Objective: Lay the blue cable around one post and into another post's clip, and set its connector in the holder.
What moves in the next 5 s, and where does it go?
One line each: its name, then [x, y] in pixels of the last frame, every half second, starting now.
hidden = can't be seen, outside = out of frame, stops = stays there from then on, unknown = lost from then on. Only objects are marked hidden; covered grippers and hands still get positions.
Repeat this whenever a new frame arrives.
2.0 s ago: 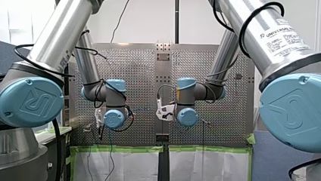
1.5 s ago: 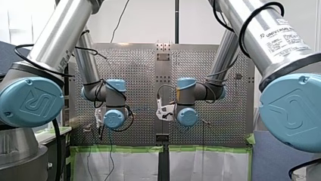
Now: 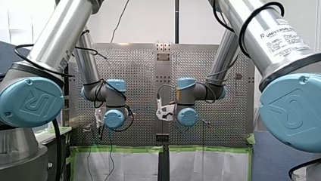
blue cable: [112, 134] [112, 134] [112, 134] [112, 134] [112, 134] [112, 134] [113, 135] [115, 134] [116, 133] [116, 129] [114, 123]
robot's left gripper: [126, 110] [126, 110] [126, 110] [126, 110] [126, 110] [126, 110] [126, 110] [132, 107] [132, 110] [131, 99] [127, 92]
robot's right gripper: [174, 107] [174, 107] [174, 107] [174, 107] [174, 107] [174, 112] [174, 116] [174, 116] [174, 116] [174, 110] [174, 92]

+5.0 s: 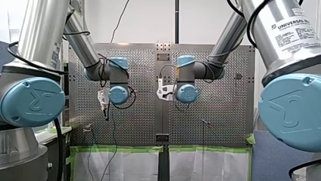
blue cable: [114, 123] [108, 111] [102, 102] [96, 96] [91, 91] [90, 87] [85, 85] [83, 86] [83, 89] [84, 90] [85, 92]
robot's left gripper: [127, 92] [120, 79] [112, 67] [103, 57] [93, 50] [92, 43] [86, 35] [85, 43] [88, 47] [88, 55] [91, 61]
robot's right gripper: [174, 92] [170, 67] [163, 62] [157, 62] [153, 49] [151, 44] [148, 44] [146, 47] [146, 50] [146, 52] [147, 54]

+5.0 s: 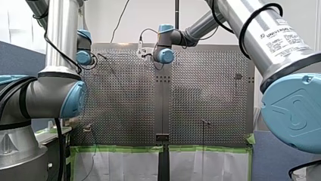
blue cable: [85, 92] [89, 94] [94, 93] [98, 91] [102, 84] [106, 76] [111, 72] [118, 70] [127, 71] [135, 77] [141, 81]
robot's left gripper: [91, 61] [93, 64] [95, 64] [97, 65] stops
robot's right gripper: [147, 54] [148, 61] [149, 66] [152, 73] [161, 82] [172, 89] [184, 93] [201, 100] [215, 107] [230, 125] [241, 138]

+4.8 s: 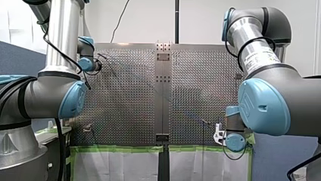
blue cable: [139, 81] [142, 82] [143, 83] [143, 86] [142, 88] [140, 91] [137, 93] [136, 94] [137, 92] [138, 90] [139, 89]
robot's left gripper: [98, 66] [99, 66] [99, 66] [99, 67] [100, 67] [101, 69] [98, 75] [94, 74] [92, 70] [91, 67] [84, 47]
robot's right gripper: [238, 137] [246, 134] [246, 135] [238, 134] [232, 130] [225, 129] [218, 129] [217, 129] [222, 129] [226, 130] [226, 131]

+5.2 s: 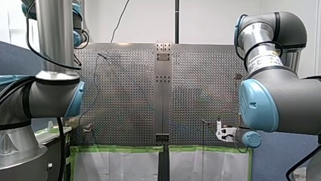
robot's left gripper: [82, 37] [82, 24] [93, 24] [102, 20] [98, 35] [99, 40] [98, 45] [97, 48] [94, 50] [94, 49] [100, 45]

